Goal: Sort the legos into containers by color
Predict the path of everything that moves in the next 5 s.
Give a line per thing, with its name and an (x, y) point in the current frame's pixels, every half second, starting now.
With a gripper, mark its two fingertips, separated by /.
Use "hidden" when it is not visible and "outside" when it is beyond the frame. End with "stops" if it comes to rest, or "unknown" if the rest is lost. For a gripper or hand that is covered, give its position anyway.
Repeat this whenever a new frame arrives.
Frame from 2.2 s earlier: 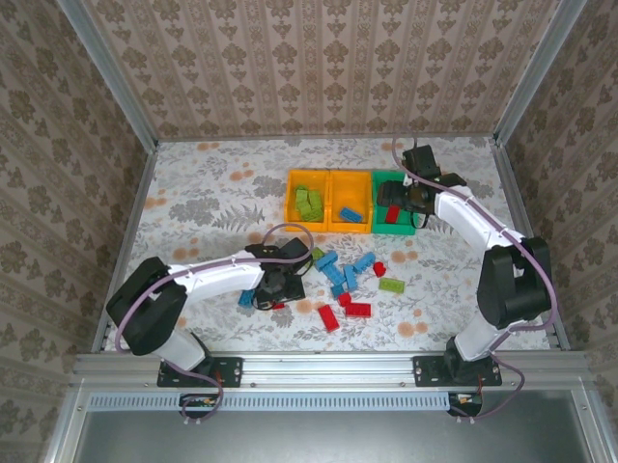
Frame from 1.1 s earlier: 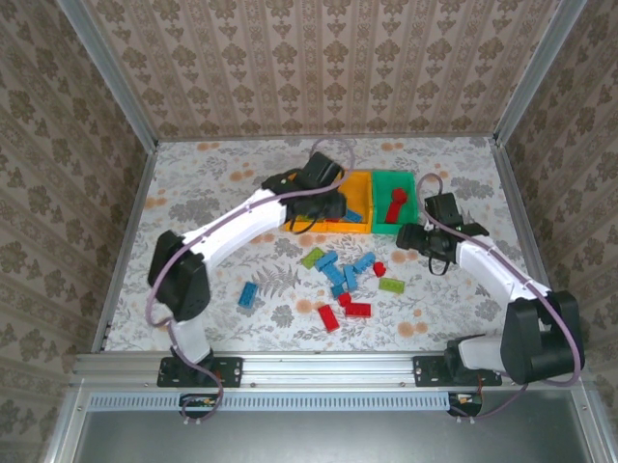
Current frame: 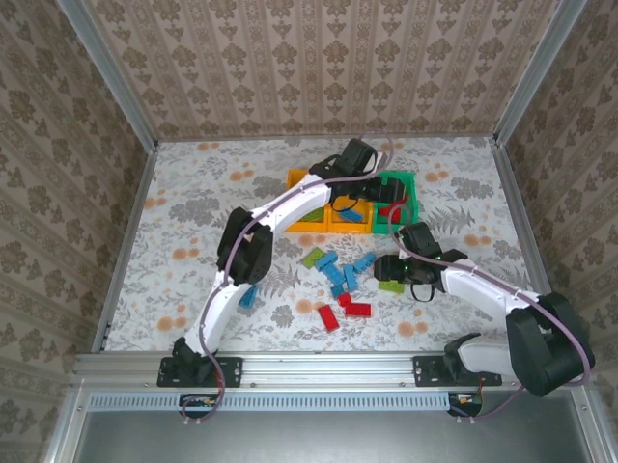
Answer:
blue brick: (248, 294) (248, 294) (248, 294) (248, 294) (248, 294) (251, 289) (263, 270) (345, 195) (349, 196) stops
robot's left gripper: (372, 193)/(399, 195) (321, 193)/(352, 189) (247, 238)/(280, 229) (227, 287)/(262, 279) (228, 298)/(261, 291) (239, 297)/(256, 294) (266, 247)/(276, 245) (329, 187)/(339, 187) (340, 189)/(359, 190) (324, 192)/(355, 194) (295, 208)/(326, 209)
robot's right gripper: (378, 270)/(399, 272) (374, 268)/(389, 267) (373, 265)/(379, 264) (387, 217)/(394, 217) (388, 203)/(402, 205) (388, 193)/(418, 199) (396, 236)/(423, 242) (395, 274)/(421, 288) (383, 281)/(411, 293) (379, 284)/(408, 293) (381, 287)/(408, 292)

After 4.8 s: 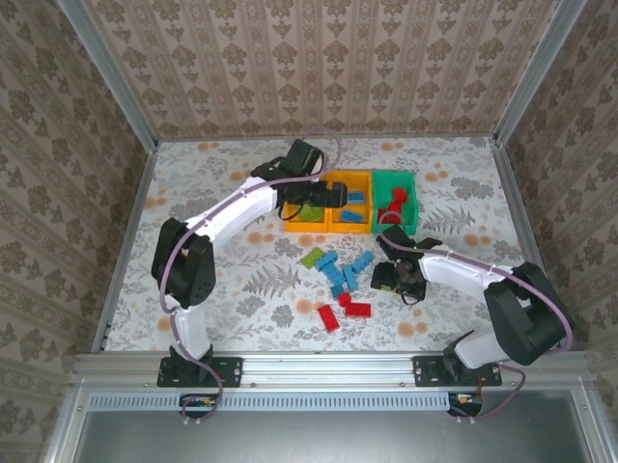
lime green brick: (391, 285) (387, 280) hidden (310, 194) (306, 198) (308, 197) (308, 197) (308, 197) (308, 197) (308, 197) hidden
lime green brick: (312, 258) (312, 258) (312, 258) (312, 258) (312, 258) (312, 258) (313, 258) (311, 252) (305, 244) (307, 201) (313, 213)
robot's left gripper: (309, 197)/(340, 199) (276, 216)/(308, 215) (267, 240)/(299, 241) (262, 255)/(293, 257) (271, 255)/(300, 260) (284, 256)/(310, 269) (294, 254)/(315, 269) (306, 255)/(314, 261) (298, 245)/(305, 251) (297, 197)/(306, 200) (288, 193)/(318, 198)
robot's right gripper: (379, 285)/(408, 292) (380, 282)/(400, 284) (336, 215)/(354, 218) (305, 191)/(322, 196) (300, 187)/(325, 195) (336, 184)/(361, 195) (377, 185)/(401, 200) (380, 191)/(404, 206) (373, 211)/(398, 223) (342, 235)/(365, 245) (325, 240)/(344, 248)

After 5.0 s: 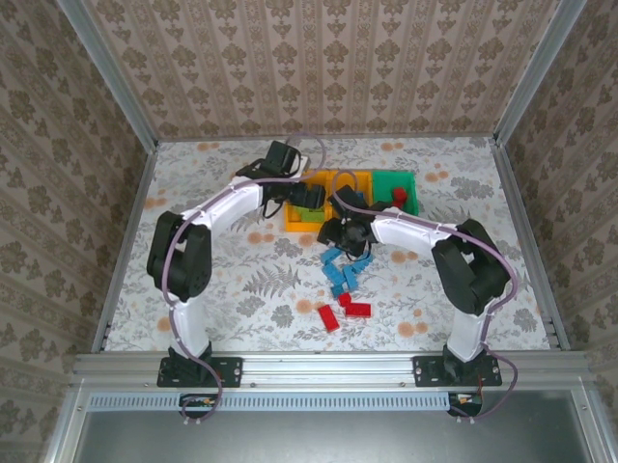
blue brick: (331, 254) (326, 255) (324, 253) (338, 234) (351, 215) (359, 204) (359, 204) (359, 204) hidden (358, 205) (358, 205)
blue brick: (362, 261) (362, 261) (362, 261) (362, 261) (362, 261) (362, 261) (362, 261) (361, 261) (353, 227) (345, 204) (345, 204)
robot's left gripper: (289, 193)/(318, 198) (261, 193)/(293, 193) (248, 213)/(280, 211) (243, 226)/(275, 224) (281, 235)/(312, 244) (288, 238)/(318, 248) (286, 236)/(317, 246) (284, 241)/(314, 251) stops
robot's right gripper: (325, 240)/(344, 248) (322, 246)/(336, 252) (323, 245)/(329, 248) (338, 210)/(342, 211) (350, 187)/(361, 191) (352, 198)/(375, 205) (352, 256)/(374, 264) (354, 260)/(363, 264) (354, 229)/(361, 231) (345, 196)/(360, 199) (345, 209)/(369, 211)

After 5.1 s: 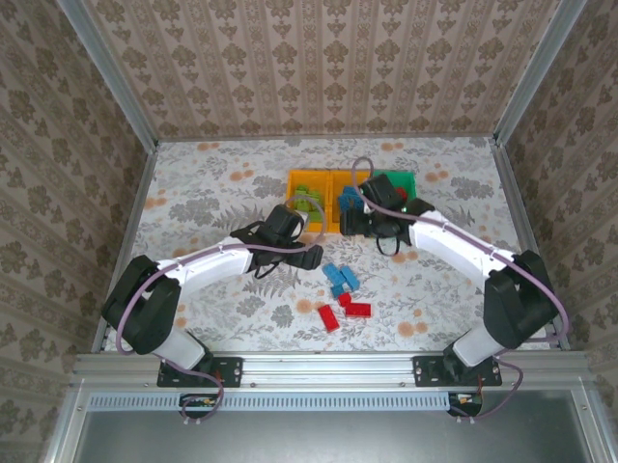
blue brick: (350, 278) (350, 278) (351, 275) (356, 263) (390, 249) (407, 253) (415, 260) hidden hidden hidden (352, 205)
robot's left gripper: (284, 245)/(315, 255) (268, 246)/(299, 250) (265, 246)/(297, 249) (266, 247)/(298, 250) (287, 250)/(318, 256) (296, 251)/(326, 259) (301, 255)/(331, 262) (301, 254)/(332, 262) (301, 254)/(331, 261) (301, 254)/(331, 261) (306, 256)/(335, 265)
robot's right gripper: (346, 226)/(369, 226) (339, 274)/(356, 269) (344, 274)/(351, 272) (354, 265)/(361, 264) (353, 203)/(358, 203) (353, 208)/(374, 209) (408, 244)/(438, 256) (402, 252)/(433, 265) (405, 258)/(425, 265) (365, 204)/(383, 212) (344, 186)/(365, 198)

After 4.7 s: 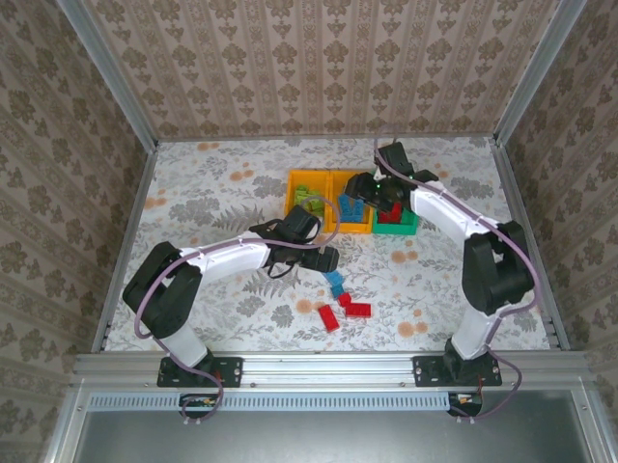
blue brick: (332, 275) (332, 275) (332, 275) (332, 275) (331, 276) (328, 277) (329, 255) (338, 216) (343, 198) stops
robot's left gripper: (301, 254)/(331, 261) (307, 258)/(337, 266) (311, 274)/(342, 268) (316, 276)/(345, 259) (318, 281)/(337, 269) (318, 279)/(328, 273) (317, 257)/(326, 252) (329, 211)/(340, 207) (332, 199)/(343, 197) (333, 188)/(351, 184) (324, 180)/(353, 172)
robot's right gripper: (351, 192)/(367, 200) (342, 184)/(366, 197) (356, 186)/(382, 200) (386, 210)/(413, 226) (415, 223)/(439, 244) (418, 232)/(442, 251) (408, 249)/(432, 266) (385, 262)/(410, 271) (366, 277)/(391, 272) (362, 295)/(389, 281) (346, 309)/(365, 285)

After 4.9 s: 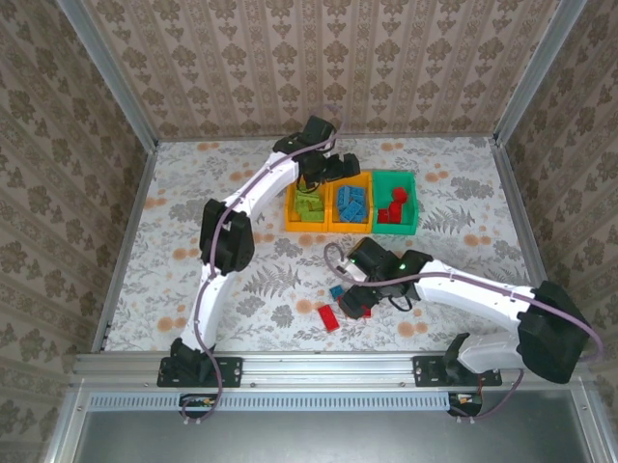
long red brick: (357, 310) (357, 310) (361, 298) (371, 270) (391, 222) (395, 199) (389, 200) stops
long red brick: (328, 317) (328, 317) (328, 317) (328, 317) (328, 317) (328, 317) (328, 317) (328, 317) (324, 308) (319, 296) (314, 284)
robot's left gripper: (325, 182)/(354, 173) (294, 172)/(323, 160) (277, 185)/(304, 172) (265, 210)/(295, 199) (286, 241)/(319, 242) (296, 274)/(329, 281) (304, 294)/(336, 306) (308, 317)/(342, 322) (316, 318)/(345, 319) (317, 317)/(331, 317) (304, 294)/(315, 295)
robot's right gripper: (347, 305)/(369, 283) (354, 321)/(365, 294) (360, 319)/(364, 306) (363, 287)/(369, 277) (391, 229)/(401, 227) (393, 194)/(402, 196) (385, 191)/(403, 195) (376, 178)/(402, 187) (381, 179)/(408, 188) (388, 187)/(417, 194) (390, 202)/(419, 208)

